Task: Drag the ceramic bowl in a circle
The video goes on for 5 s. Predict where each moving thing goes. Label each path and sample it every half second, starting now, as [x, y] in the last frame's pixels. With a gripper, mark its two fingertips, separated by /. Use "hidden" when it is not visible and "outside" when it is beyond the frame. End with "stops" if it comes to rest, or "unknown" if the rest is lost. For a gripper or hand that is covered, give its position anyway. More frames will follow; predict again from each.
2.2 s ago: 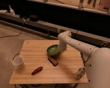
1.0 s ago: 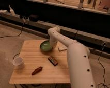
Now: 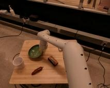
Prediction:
green ceramic bowl: [36, 52] [36, 59] [43, 61] [53, 58] [58, 55] [58, 51] [57, 48] [56, 47] [53, 46] [49, 45] [44, 45]
brown snack bar: [53, 61] [53, 61] [53, 61] [55, 61] [57, 62] [58, 62] [59, 62] [59, 62] [59, 62] [59, 62] hidden
white rectangular sponge: [63, 48] [63, 48] [63, 48] [63, 48] hidden hidden hidden hidden [64, 46] [64, 46] hidden
robot's right gripper: [43, 54]/[43, 54] [44, 60]/[44, 60] [51, 64]/[51, 63] [62, 61]/[61, 61] [67, 57]/[66, 56] [66, 54]/[65, 54] [64, 50]/[63, 50] [63, 50]/[62, 49] [60, 49]/[59, 49] [56, 47]/[55, 47] [52, 47]/[51, 47]

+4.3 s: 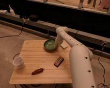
green ceramic bowl: [51, 45] [46, 45] [42, 45] [35, 47] [34, 49] [35, 53] [39, 58] [43, 62] [52, 59] [55, 54] [53, 51]
robot's right gripper: [57, 48]/[57, 48] [53, 47]/[53, 47] [49, 47]/[48, 47] [43, 49]/[42, 49] [41, 50]/[41, 50] [43, 55]/[42, 55] [44, 61]/[44, 60] [52, 64]/[52, 64] [60, 61]/[60, 61] [64, 57]/[63, 56] [61, 53]/[60, 52]

